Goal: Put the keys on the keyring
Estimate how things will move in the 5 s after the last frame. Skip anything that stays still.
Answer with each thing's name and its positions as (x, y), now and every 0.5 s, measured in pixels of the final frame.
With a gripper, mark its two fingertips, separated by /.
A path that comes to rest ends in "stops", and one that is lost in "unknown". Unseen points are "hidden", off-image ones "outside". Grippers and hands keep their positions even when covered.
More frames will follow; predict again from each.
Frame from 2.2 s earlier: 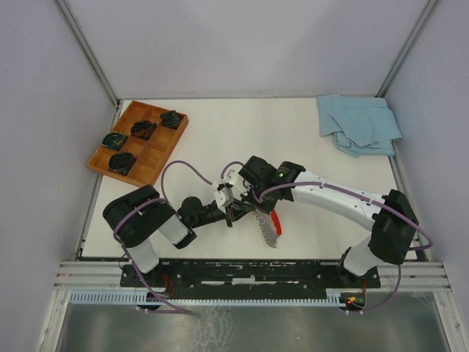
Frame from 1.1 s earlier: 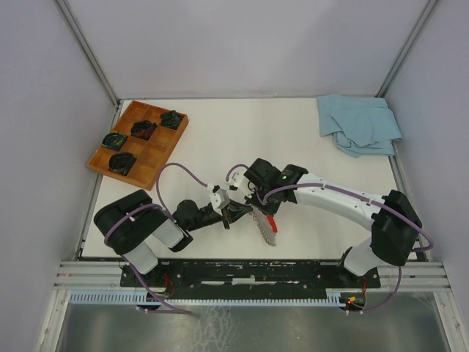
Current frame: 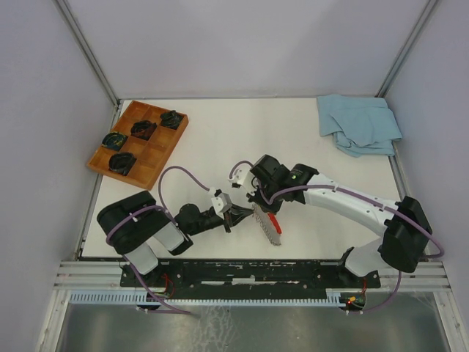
red-handled metal keyring with keys: (268, 224) (269, 225) (269, 225) (270, 225) (271, 224) (266, 224) (263, 223) (262, 222) (261, 222) (259, 223) (257, 224)
robot's right gripper: (265, 208)/(265, 208) (262, 208)/(262, 208) (261, 209)/(261, 209) (264, 210)/(264, 210) (266, 212)/(266, 212) (268, 210)/(268, 210) (268, 208)/(268, 208) (263, 210)/(263, 210) (267, 209)/(268, 206) (268, 212)/(270, 203) (255, 212)/(256, 205)

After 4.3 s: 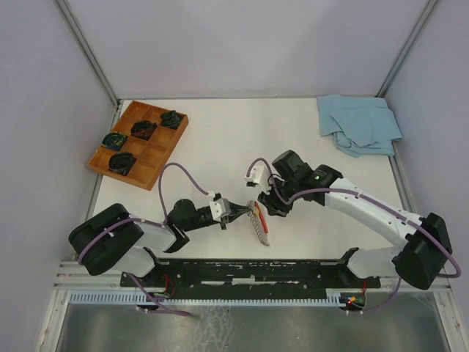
red-handled metal keyring with keys: (259, 223) (258, 224) (256, 224) (256, 224) (255, 224) (252, 223) (254, 227) (254, 231) (252, 229) (249, 228) (245, 228)
robot's right gripper: (269, 213)/(272, 204) (258, 210)/(259, 202) (252, 212)/(252, 206) (250, 210)/(250, 209) (250, 206)/(250, 206) (255, 204)/(258, 195) (258, 216)/(256, 207) (255, 218)/(252, 207) (252, 220)/(249, 210) (250, 217)/(248, 212) (248, 213)/(247, 211)

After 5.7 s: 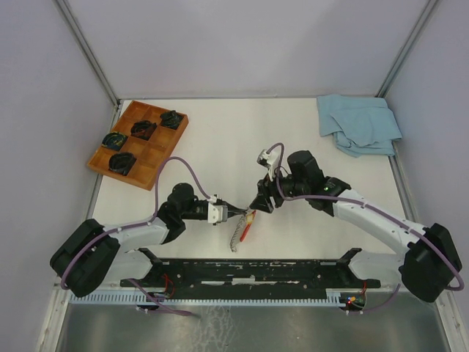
robot's right gripper: (250, 206)/(257, 195) (257, 219)/(257, 207) (251, 220)/(250, 208) (248, 220)/(247, 210) (247, 216)/(247, 214) (247, 208)/(249, 206) (255, 209)/(259, 198) (253, 216)/(254, 207) (250, 216)/(250, 211) stops

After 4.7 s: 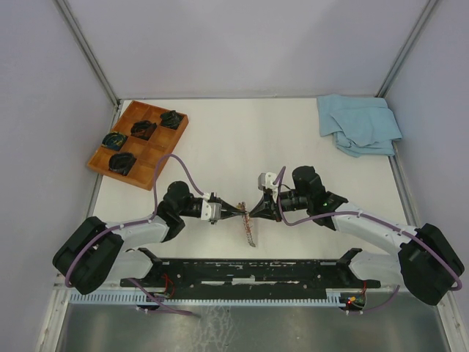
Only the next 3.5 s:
red-handled metal keyring with keys: (248, 224) (248, 224) (247, 219) (246, 213) (249, 204) (255, 193) (261, 187) (262, 187)
robot's left gripper: (247, 213)/(247, 213) (247, 214)/(247, 214) (249, 215)/(249, 215) (245, 209)/(245, 209) (245, 203)/(245, 203) (253, 176)/(253, 176) (235, 163)/(243, 166) (192, 155)/(214, 156)
robot's right gripper: (250, 214)/(250, 214) (249, 214)/(249, 214) (244, 208)/(246, 205) (255, 209)/(265, 192) (259, 208)/(274, 188) (277, 192)/(302, 185) (288, 190)/(314, 185) (312, 181)/(342, 179)

